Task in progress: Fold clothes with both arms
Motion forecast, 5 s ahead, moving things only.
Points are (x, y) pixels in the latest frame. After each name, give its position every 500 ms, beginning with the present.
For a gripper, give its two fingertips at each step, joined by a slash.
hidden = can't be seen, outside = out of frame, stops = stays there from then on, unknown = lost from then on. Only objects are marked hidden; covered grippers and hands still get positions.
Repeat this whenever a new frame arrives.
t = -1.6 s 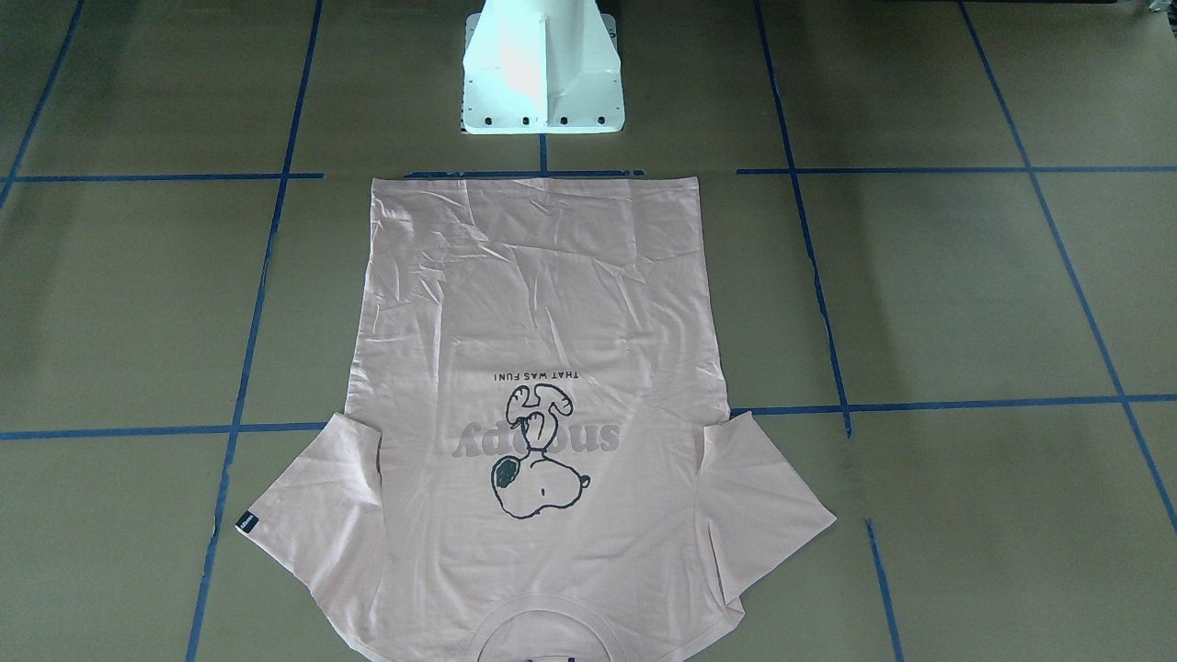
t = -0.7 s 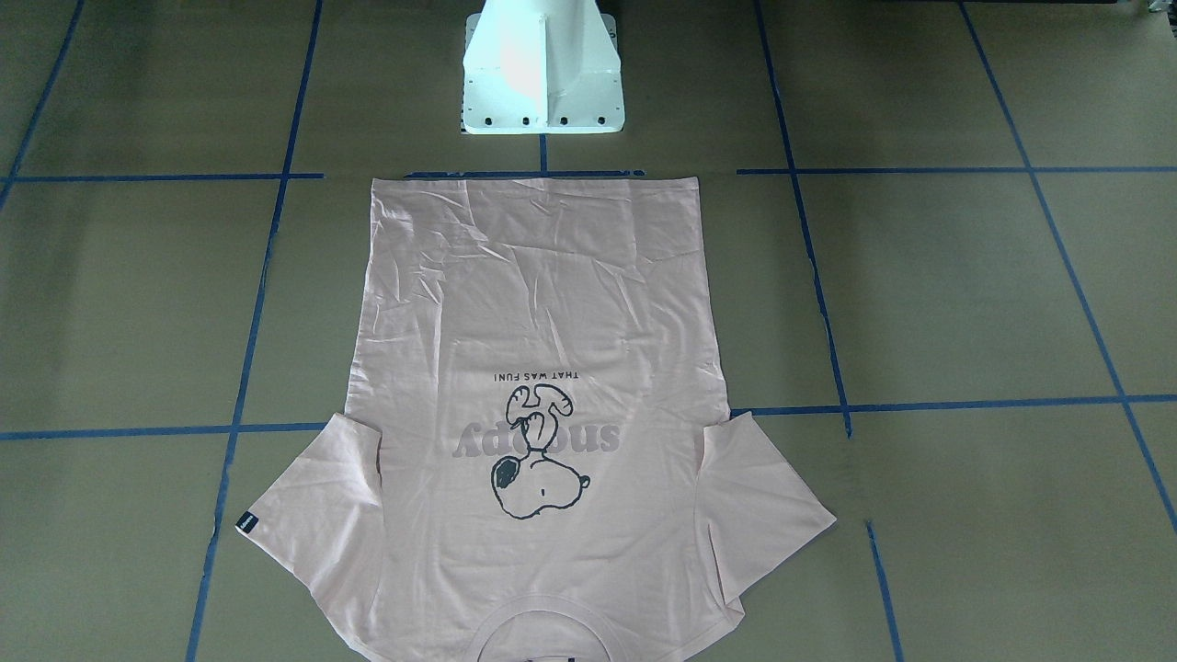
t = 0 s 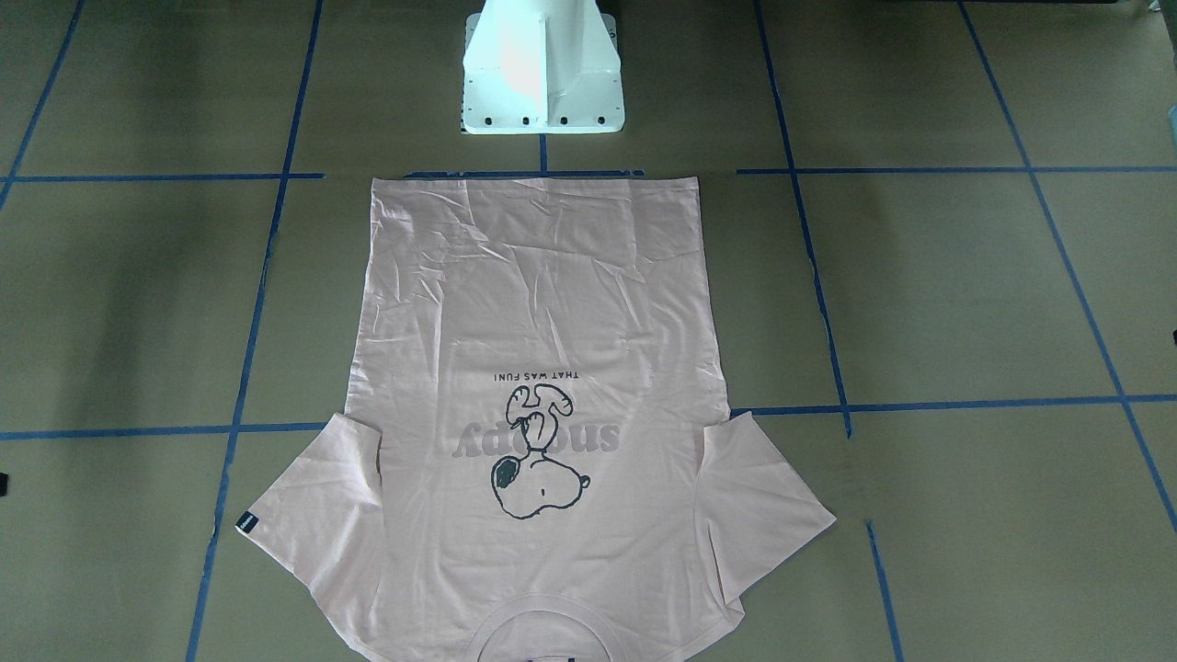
robot's left gripper: outside outside/(1115, 383) outside/(1099, 385) outside/(1097, 384) outside/(1096, 383) outside/(1096, 383) outside/(1095, 384) outside/(1095, 385) outside/(1096, 386) (1163, 419)/(1080, 396) (999, 442)/(924, 439)
robot's right gripper: (8, 489)/outside (269, 516)/(194, 526) (297, 520)/(225, 526) (281, 522)/(210, 526) (273, 524)/(209, 528) (250, 529)/(243, 529) (278, 524)/(276, 524) (399, 517)/(397, 517) (475, 535)/(473, 535) (504, 522)/(452, 533) (451, 424)/(367, 432)

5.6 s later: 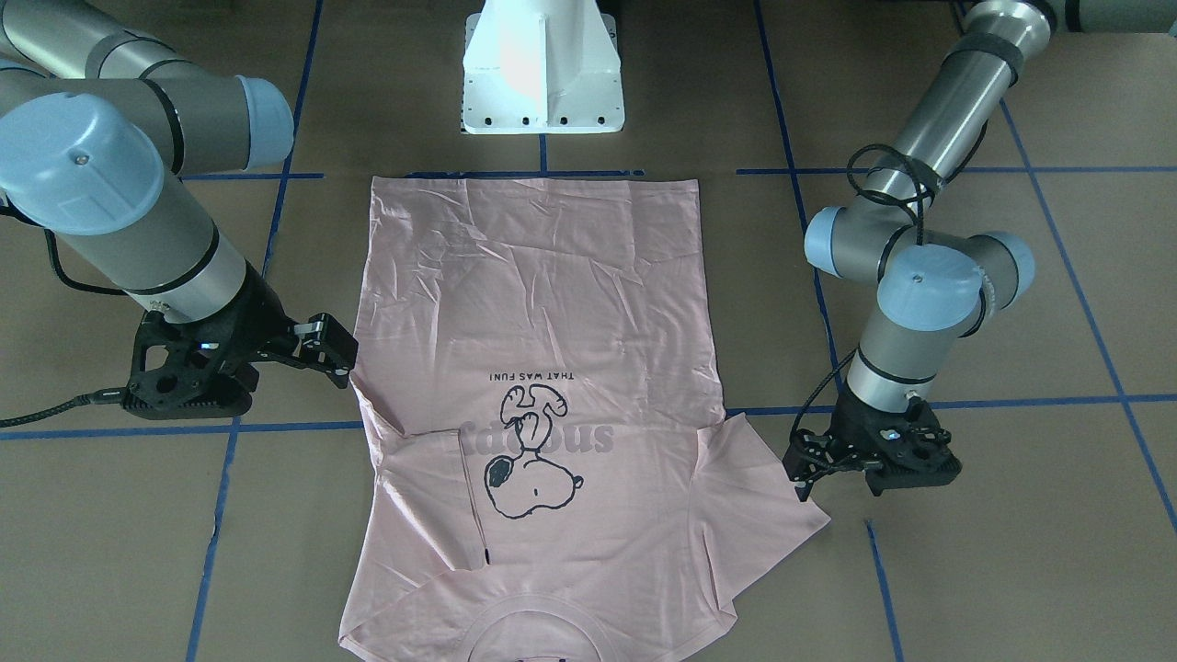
robot's left gripper: (869, 494)/(801, 497) (851, 513)/(784, 517) (847, 518)/(791, 521) (837, 523)/(802, 524) (817, 529)/(816, 529) (751, 526)/(750, 526) (632, 513)/(631, 513) (623, 510)/(608, 515) (628, 484)/(566, 495) (673, 391)/(606, 392) (749, 305)/(681, 302)
robot's right gripper: (342, 380)/(259, 384) (335, 383)/(252, 389) (332, 385)/(249, 390) (330, 385)/(247, 390) (328, 385)/(245, 390) (322, 386)/(240, 390) (319, 386)/(238, 390) (318, 388)/(237, 392) (319, 379)/(239, 383) (329, 306)/(254, 309) (380, 223)/(317, 222)

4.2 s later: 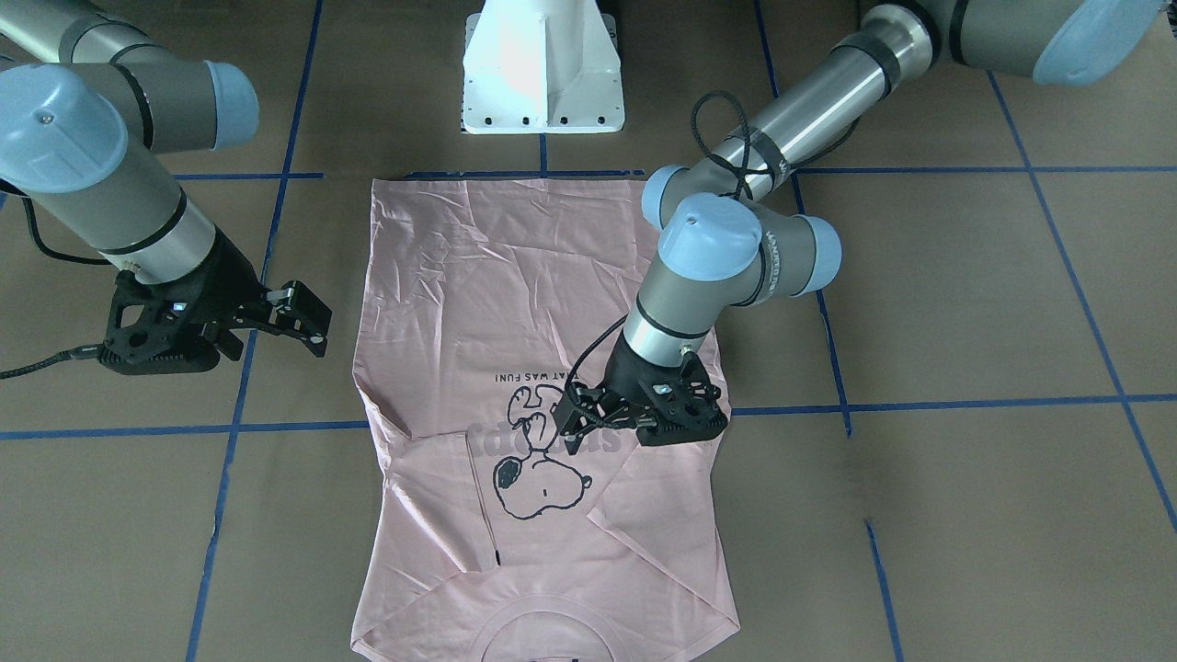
robot's left gripper: (638, 443)/(572, 449) (713, 344)/(644, 342) (764, 292)/(695, 288) (764, 289)/(696, 285) (758, 287)/(690, 283) (756, 285)/(688, 280) (751, 282)/(682, 276) (748, 280)/(679, 273) (755, 271)/(689, 268) (719, 205)/(664, 213) (712, 198)/(660, 210)
robot's right gripper: (321, 350)/(244, 355) (351, 257)/(281, 259) (397, 207)/(337, 206) (408, 202)/(350, 200) (412, 198)/(356, 196) (414, 194)/(360, 193) (408, 196)/(368, 195) (391, 197)/(389, 196) (394, 186)/(393, 186) stops

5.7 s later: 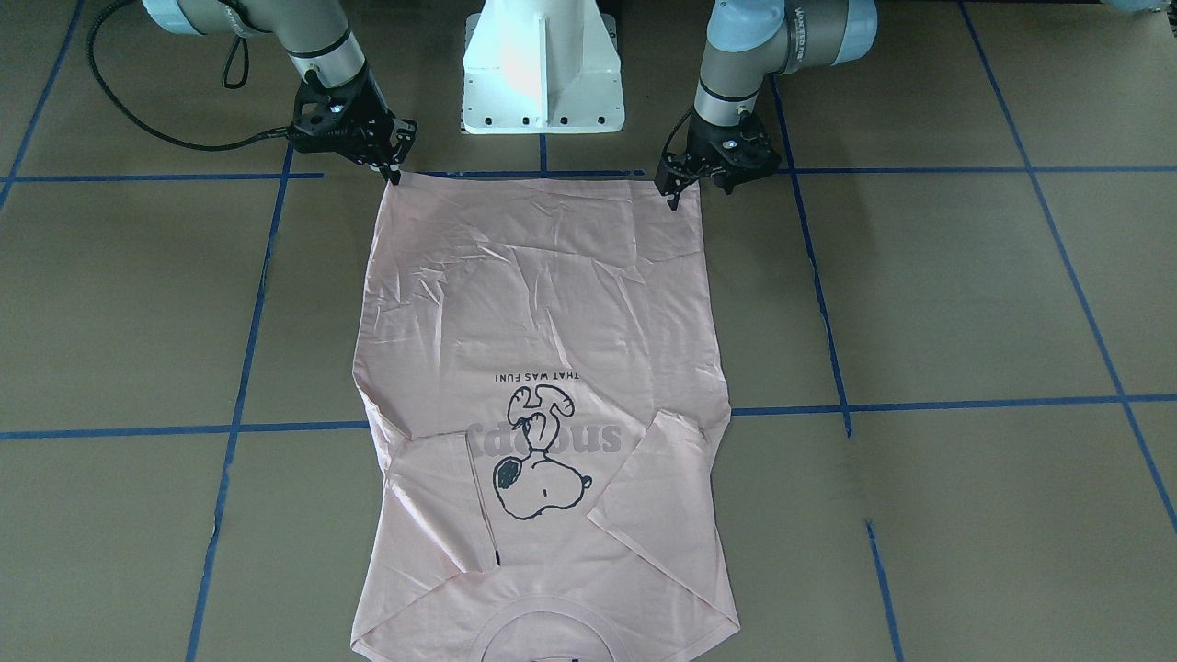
pink Snoopy T-shirt: (542, 434) (542, 434) (542, 434) (543, 434) (545, 427) (549, 397) (549, 361) (547, 324) (547, 291) (551, 328) (555, 365)
robot's left gripper: (723, 195)/(673, 208) (719, 188)/(669, 201) (717, 186)/(668, 199) (702, 189)/(673, 198) (685, 191)/(684, 191) (682, 141)/(681, 141) (675, 68)/(674, 68) (689, 33)/(688, 33) (687, 78)/(685, 78) (718, 152)/(716, 153) (735, 287)/(734, 287)
robot's right gripper: (396, 183)/(395, 183) (396, 183)/(395, 183) (394, 184)/(393, 184) (393, 185)/(392, 185) (392, 184)/(391, 184) (384, 155)/(383, 155) (352, 85)/(351, 85) (362, 41)/(361, 42) (382, 96)/(381, 96) (387, 218)/(386, 218) (387, 335)/(386, 335)

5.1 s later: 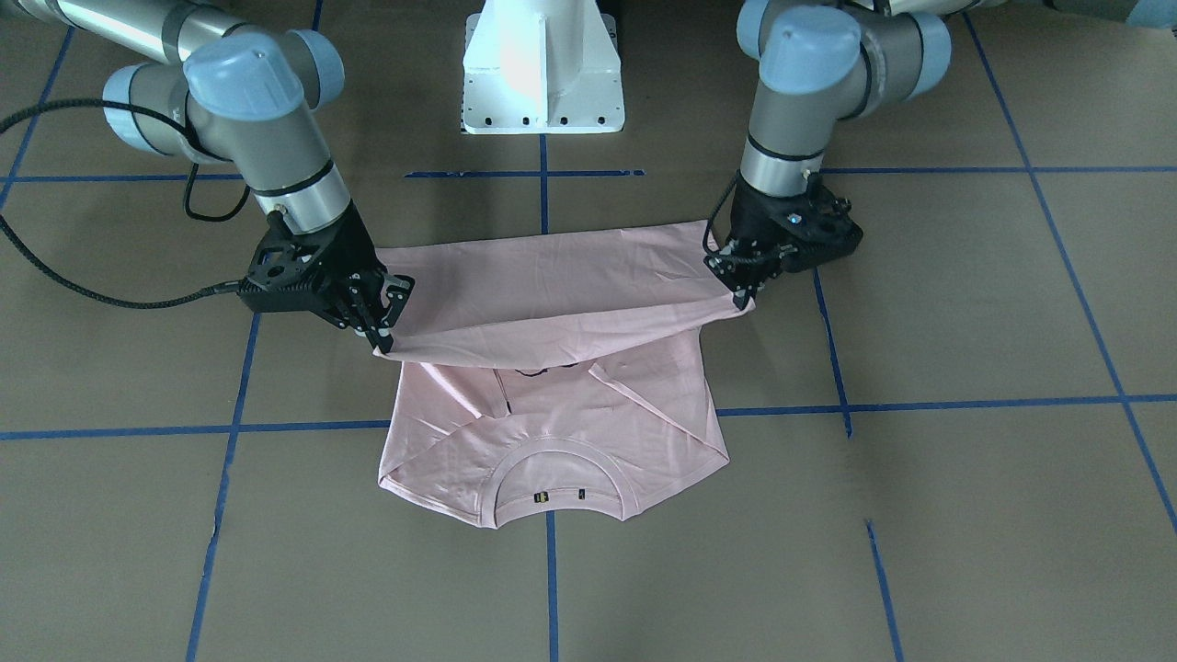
pink Snoopy T-shirt: (555, 370) (557, 379) (558, 388) stops
robot's left gripper: (742, 304)/(740, 305) (779, 403)/(777, 404) (771, 421)/(770, 421) (768, 423)/(767, 424) (757, 426)/(756, 427) (758, 425)/(748, 429) (779, 413)/(728, 431) (776, 408)/(718, 430) (764, 402)/(708, 424) (755, 395)/(698, 417) (755, 393)/(698, 414)
robot's right gripper: (387, 348)/(385, 348) (364, 430)/(363, 430) (369, 462)/(368, 462) (376, 483)/(375, 483) (381, 485)/(380, 484) (396, 476)/(383, 476) (419, 430)/(354, 434) (404, 326)/(343, 326) (417, 310)/(359, 305) (413, 316)/(356, 309) (404, 315)/(376, 312)

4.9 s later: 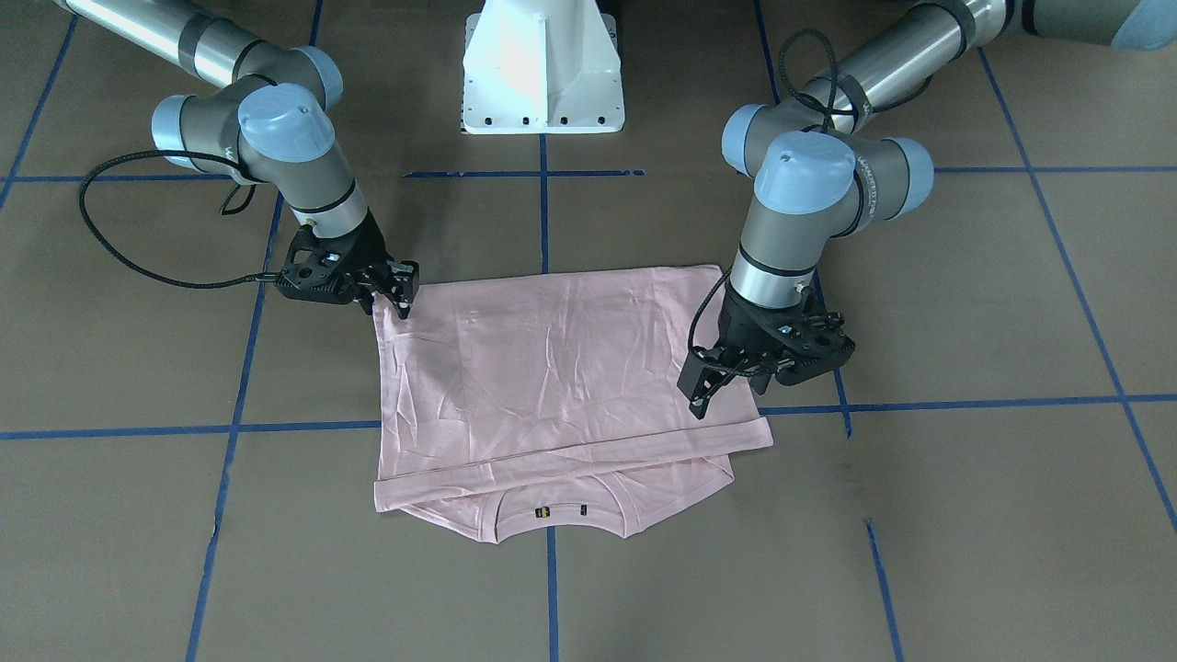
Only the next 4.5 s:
pink Snoopy T-shirt: (557, 395) (535, 377) (514, 358) (478, 313) (440, 261) stops
robot's left gripper: (754, 393)/(698, 414) (754, 393)/(698, 414) (748, 390)/(691, 410) (738, 380)/(680, 398) (722, 364)/(663, 378) (693, 303)/(636, 319) (674, 234)/(628, 261) (654, 212)/(612, 240) (644, 208)/(605, 237) (644, 217)/(606, 246)
robot's right gripper: (408, 315)/(371, 311) (385, 306)/(384, 306) (358, 251)/(357, 251) (341, 151)/(341, 151) (355, 108)/(338, 107) (382, 145)/(325, 150) (363, 177)/(301, 186) (367, 186)/(304, 195) stops

